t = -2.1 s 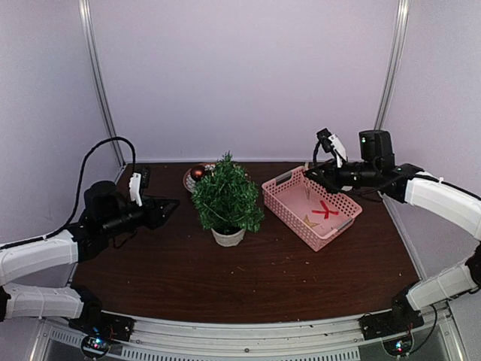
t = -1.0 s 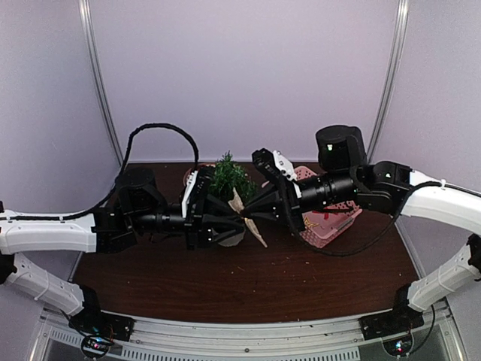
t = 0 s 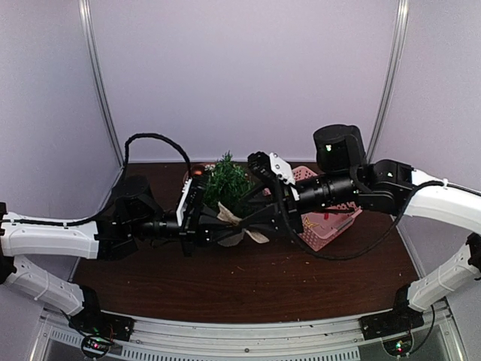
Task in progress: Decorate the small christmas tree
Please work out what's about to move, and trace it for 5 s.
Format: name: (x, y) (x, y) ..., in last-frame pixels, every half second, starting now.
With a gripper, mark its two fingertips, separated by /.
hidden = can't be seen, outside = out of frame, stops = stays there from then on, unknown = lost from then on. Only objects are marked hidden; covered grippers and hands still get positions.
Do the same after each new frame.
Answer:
burlap bow: (240, 224) (235, 231) (229, 232) (229, 228) (233, 230) (233, 234) (232, 243) (231, 250) (232, 245) (232, 241) (230, 240)
robot's left gripper: (241, 229)/(241, 229) (231, 232)/(231, 232) (229, 233)/(229, 233) (216, 216)/(217, 239) (194, 222)/(197, 243) (204, 224)/(208, 245) (209, 222)/(211, 250) (213, 247)/(210, 276) (213, 241)/(212, 269) (208, 226)/(213, 242) (218, 240)/(218, 240)
robot's right gripper: (240, 225)/(240, 203) (247, 233)/(245, 220) (244, 243)/(242, 234) (243, 231)/(243, 231) (249, 232)/(249, 231) (251, 234)/(251, 234) (249, 244)/(249, 244) (247, 253)/(247, 253) (249, 254)/(249, 253) (247, 237)/(247, 236) (247, 237)/(247, 236)

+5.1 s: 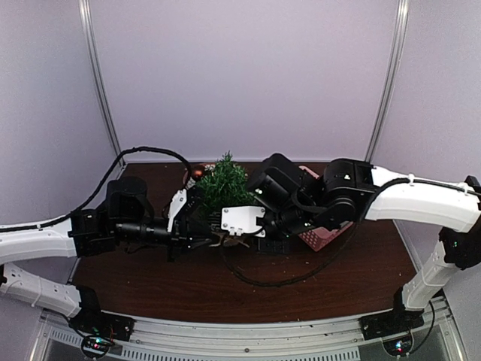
burlap bow: (230, 240) (223, 216) (224, 215) (225, 209) (226, 208) (227, 211) (227, 212) (226, 214) (226, 214) (229, 214) (230, 214)
robot's left gripper: (218, 238)/(218, 238) (207, 219)/(207, 219) (212, 217)/(212, 217) (212, 210)/(212, 210) (213, 207)/(213, 207) (215, 211)/(215, 211) (215, 210)/(215, 210) (214, 215)/(214, 215) (209, 211)/(213, 213) (199, 205)/(209, 210) (175, 211)/(186, 214)
robot's right gripper: (246, 241)/(247, 230) (261, 209)/(271, 191) (240, 207)/(250, 195) (239, 207)/(246, 200) (241, 207)/(241, 207) (243, 212)/(243, 212) (243, 211)/(243, 211) (242, 217)/(244, 216) (241, 220)/(250, 211) (247, 217)/(260, 206) (274, 197)/(287, 190)

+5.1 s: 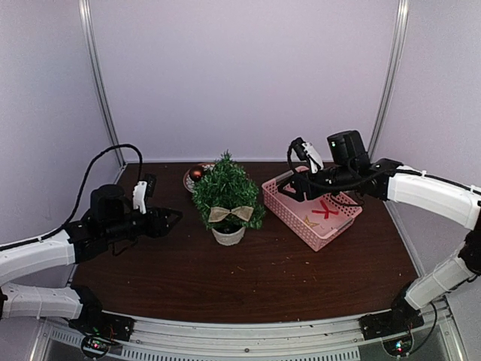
burlap bow: (231, 214) (231, 214) (231, 214) (229, 214) (227, 215) (226, 215) (226, 215) (226, 215) (226, 215) (225, 215) (212, 216)
robot's left gripper: (171, 213)/(182, 214) (174, 219)/(184, 219) (175, 217)/(184, 217) (174, 217)/(184, 217) (175, 221)/(184, 220) stops
robot's right gripper: (277, 190)/(289, 186) (265, 202)/(272, 201) (257, 213)/(262, 213) (246, 218)/(251, 217) (252, 228)/(256, 228) (256, 225)/(260, 225) (271, 214)/(276, 214) (255, 215)/(260, 216) (247, 217)/(251, 218) (244, 220)/(248, 221) (241, 227)/(243, 228)

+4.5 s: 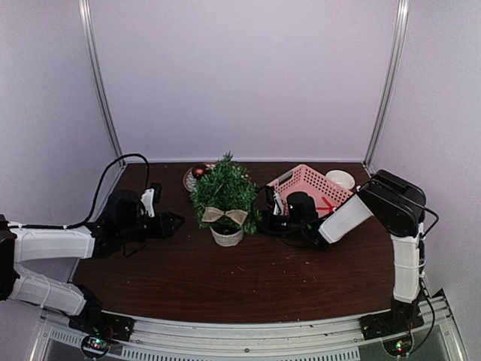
burlap bow: (225, 215) (211, 216) (194, 213) stops
robot's right gripper: (245, 221)/(248, 222) (241, 228)/(243, 229) (231, 241)/(233, 242) (231, 240)/(232, 241) (248, 234)/(252, 235) (282, 187)/(294, 185) (318, 208)/(328, 204) (312, 225)/(323, 218) (315, 218)/(325, 213) (314, 200)/(322, 196) (296, 216)/(300, 214)

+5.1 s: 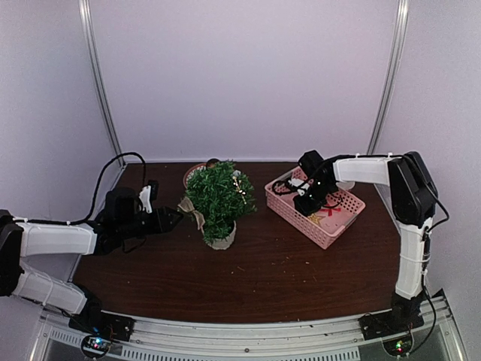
gold star topper: (315, 219) hidden hidden hidden (317, 217) (319, 205) (315, 176) (290, 154) (256, 143) (245, 136) (233, 133)
robot's left gripper: (173, 217)/(182, 215) (174, 216)/(182, 215) (174, 215)/(183, 214) (174, 215)/(182, 214) (173, 214)/(182, 213) (171, 212)/(180, 211) (157, 191)/(168, 191) (173, 164)/(181, 168) (222, 161)/(231, 167) (231, 149)/(241, 152) (243, 148)/(247, 148)
robot's right gripper: (297, 217)/(300, 215) (313, 224)/(319, 221) (315, 218)/(324, 214) (316, 226)/(322, 224) (319, 225)/(323, 224) (324, 215)/(327, 214) (323, 189)/(326, 188) (292, 172)/(294, 169) (266, 164)/(268, 161) (257, 158)/(260, 155) (251, 163)/(254, 160)

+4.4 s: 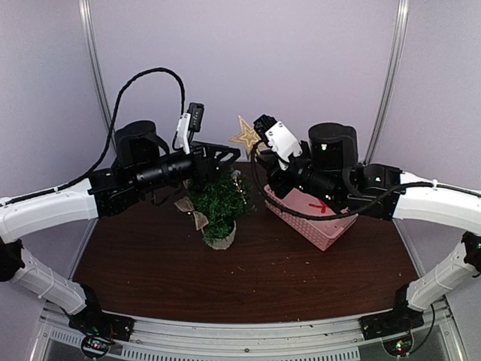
gold star topper: (247, 137) (234, 133) (222, 130) (213, 131) (218, 144) (220, 146) (219, 147) (220, 151) stops
robot's left gripper: (229, 150)/(239, 153) (241, 146)/(246, 147) (237, 143)/(237, 143) (210, 138)/(210, 138) (217, 152)/(217, 152) (217, 153)/(217, 153) (217, 151)/(217, 151) (217, 157)/(217, 157) stops
robot's right gripper: (258, 158)/(261, 155) (251, 162)/(255, 159) (245, 175)/(266, 156) (271, 174)/(293, 156) (271, 175)/(292, 158) stops

